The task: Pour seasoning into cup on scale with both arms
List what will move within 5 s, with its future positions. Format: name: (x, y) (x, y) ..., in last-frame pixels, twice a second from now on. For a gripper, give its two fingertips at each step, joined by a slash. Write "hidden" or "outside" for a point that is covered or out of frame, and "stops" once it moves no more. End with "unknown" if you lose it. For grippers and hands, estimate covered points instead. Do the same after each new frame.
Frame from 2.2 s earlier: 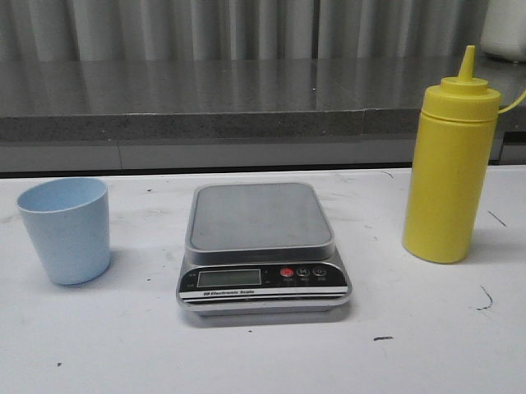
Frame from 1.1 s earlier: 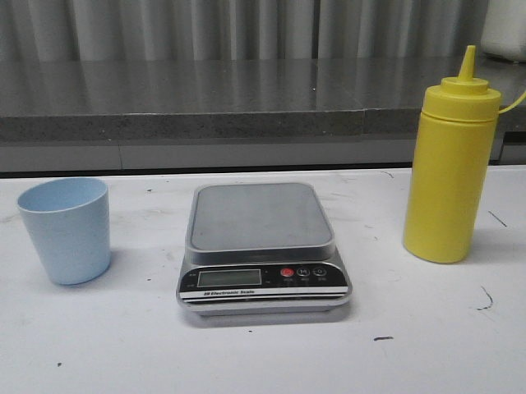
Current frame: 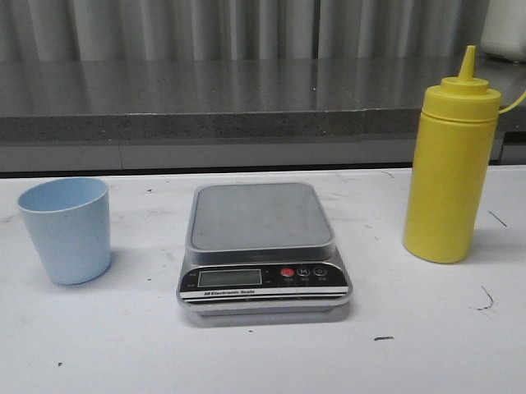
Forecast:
light blue plastic cup: (67, 231) (67, 231) (67, 231) (67, 231) (67, 231) (67, 231) (112, 181) (205, 138) (252, 173) stops
robot's left gripper: outside outside outside outside/(47, 61) (83, 185)/(138, 194) (103, 236)/(126, 242) (118, 188)/(120, 188) (263, 138)/(265, 138) (279, 179)/(289, 183) (277, 112)/(311, 122) (177, 41)/(178, 41)

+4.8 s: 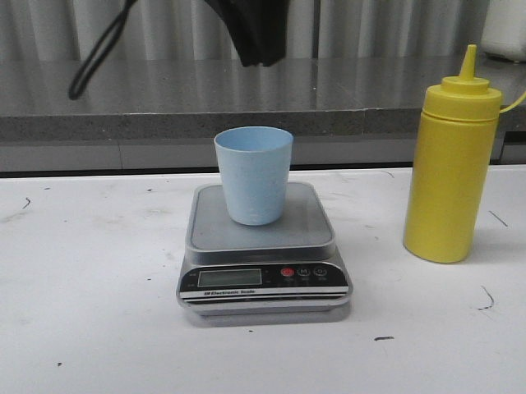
yellow squeeze bottle: (450, 164) (450, 164) (450, 164) (450, 164) (450, 164) (450, 164) (450, 164) (450, 164) (446, 161) (440, 157) (423, 122)
robot's left gripper: (259, 55)/(269, 58) (5, 38)/(5, 38) outside stops
robot's right gripper: outside outside outside outside outside (501, 214)/outside (429, 226)/(494, 222) (420, 218)/(483, 216) (403, 201)/(463, 205) (381, 184)/(436, 188) (380, 166)/(423, 169)

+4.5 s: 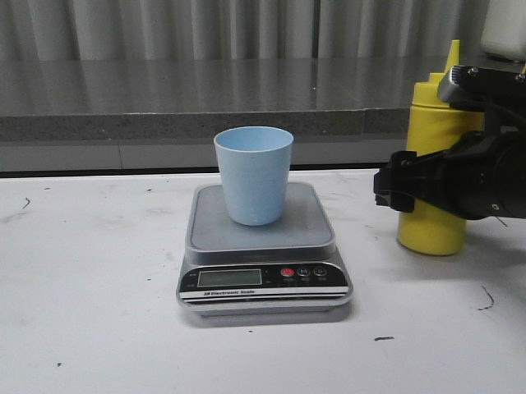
yellow squeeze bottle: (441, 158) (424, 122) (407, 87) (394, 49) (375, 21) (350, 10) (390, 3) (440, 35) (436, 39) (421, 36) (422, 72)
robot's right gripper: (381, 185)/(436, 189) (380, 167)/(423, 170) (370, 108)/(412, 92) (371, 87)/(386, 40) (353, 33)/outside (322, 6)/outside (349, 8)/outside (405, 55)/(452, 60) (395, 63)/(440, 69) (367, 61)/(412, 56) (392, 120)/(441, 119)

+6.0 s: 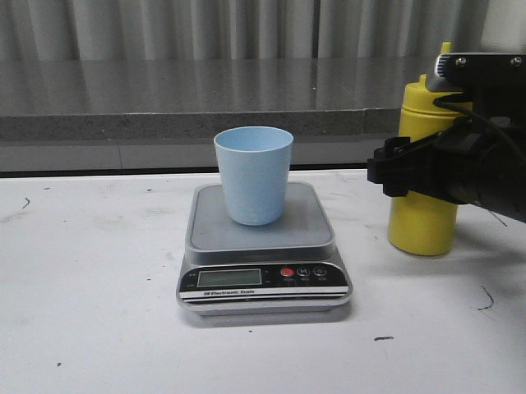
robot's right gripper: (380, 159)/(435, 157) (390, 191)/(451, 186) (436, 267)/(502, 255) (483, 200)/(483, 200) outside stops

